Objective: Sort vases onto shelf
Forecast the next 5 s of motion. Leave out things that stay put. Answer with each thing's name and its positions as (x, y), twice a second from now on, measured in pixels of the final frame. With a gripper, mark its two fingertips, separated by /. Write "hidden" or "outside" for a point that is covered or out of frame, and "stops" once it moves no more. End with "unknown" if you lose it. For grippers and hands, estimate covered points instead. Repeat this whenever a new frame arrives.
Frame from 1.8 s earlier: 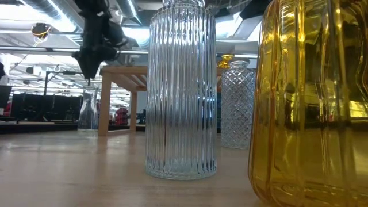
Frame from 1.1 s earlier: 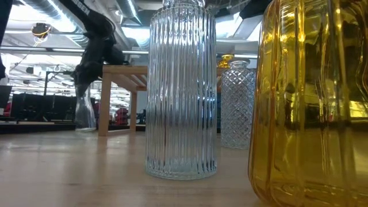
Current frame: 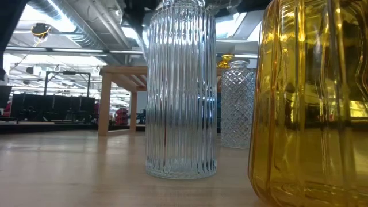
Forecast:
smooth clear glass vase: (152, 45) (156, 41) (155, 14) (153, 13) (151, 15) (144, 20) (142, 23) (145, 27) (149, 32) (148, 37) (144, 42)
robot's left gripper: (143, 38)/(143, 38) (147, 39)/(147, 39) (144, 10)/(144, 10) (144, 11)/(144, 10) (144, 8)/(144, 8) (142, 6)/(142, 5) (141, 5)/(141, 5) (145, 0)/outside (142, 1)/outside outside outside
robot's right gripper: (238, 7)/(238, 7) outside outside outside outside/(145, 2) outside outside (131, 1)/(136, 12) (126, 5)/(130, 12) (127, 5)/(133, 11) (136, 20)/(144, 25)

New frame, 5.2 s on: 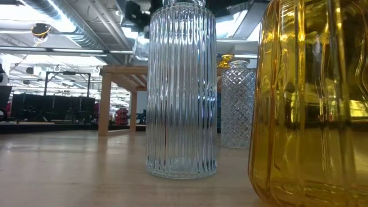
smooth clear glass vase: (143, 44) (145, 48) (147, 51) (146, 50) (144, 50) (143, 51) (143, 50) (143, 49) (143, 49) stops
robot's left gripper: outside outside outside outside outside outside outside outside (123, 13)/(123, 13) (140, 57)/(140, 57) (142, 67)/(142, 67)
robot's right gripper: (136, 30)/(144, 34) (136, 39)/(145, 43) (134, 42)/(144, 47) (136, 32)/(145, 37) (139, 32)/(148, 36) (133, 42)/(142, 46) (130, 40)/(144, 49) (139, 17)/(155, 29) outside outside outside

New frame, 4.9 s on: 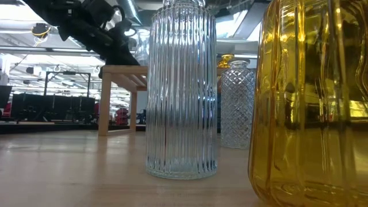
robot's left gripper: (141, 68)/(141, 68) (141, 68)/(141, 68) (138, 68)/(138, 68) (143, 73)/(143, 73) (144, 78)/(144, 78) (145, 72)/(145, 72) (101, 33)/(101, 33) outside outside outside outside

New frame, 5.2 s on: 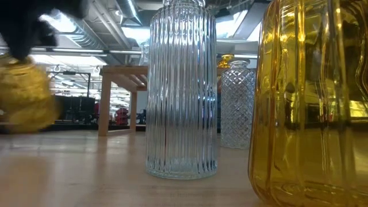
amber glass vase: (24, 94) (120, 36) hidden hidden hidden hidden hidden hidden hidden hidden hidden
robot's left gripper: (16, 59)/(15, 59) (117, 6)/(117, 6) (189, 7)/(189, 7) (189, 31)/(190, 28) (188, 33)/(190, 30) (175, 40)/(177, 37) (158, 47)/(158, 47) (162, 55)/(162, 55) (189, 60)/(189, 60) (188, 55)/(188, 55) (200, 46)/(200, 46)
robot's right gripper: outside outside outside outside (258, 5)/(259, 16) (251, 1)/(252, 12) (249, 1)/(249, 11) stops

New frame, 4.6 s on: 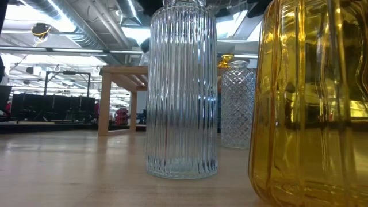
amber glass vase: hidden hidden (217, 52) (221, 53) (232, 53) (232, 53) (232, 54) (231, 57) stops
robot's left gripper: (195, 51)/(195, 51) (197, 48)/(197, 48) (210, 41)/(210, 41) (207, 50)/(207, 50) (209, 40)/(209, 40) (149, 24)/(149, 24) (130, 24)/(130, 24) (130, 26)/(130, 26) (130, 26)/(130, 26) (124, 28)/(124, 28) (122, 26)/(122, 26)
robot's right gripper: outside/(249, 11) outside/(249, 11) outside/(249, 11) outside/(249, 10) (249, 4)/(250, 15) (231, 35)/(233, 41) (229, 48)/(230, 49) (231, 55)/(231, 55) (230, 54)/(230, 54) outside outside

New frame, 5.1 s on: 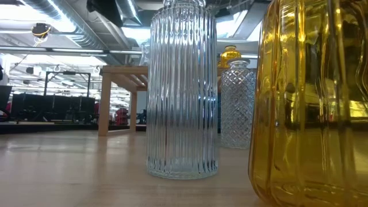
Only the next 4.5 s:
ribbed amber glass vase: (313, 103) (313, 103) (306, 103) (297, 103) (281, 41) (238, 33) (237, 45) (239, 49) stops
robot's left gripper: (122, 26)/(122, 26) (120, 26)/(120, 26) (114, 29)/(114, 29) (114, 29)/(114, 29) (116, 28)/(116, 28) (121, 22)/(121, 22) (119, 20)/(119, 20) stops
robot's right gripper: outside outside outside/(239, 57) outside/(215, 57) outside/(256, 8) (210, 11)/(217, 17) (227, 35)/(240, 38) (230, 45)/(243, 49) (223, 52)/(246, 58) (222, 38)/(243, 45)

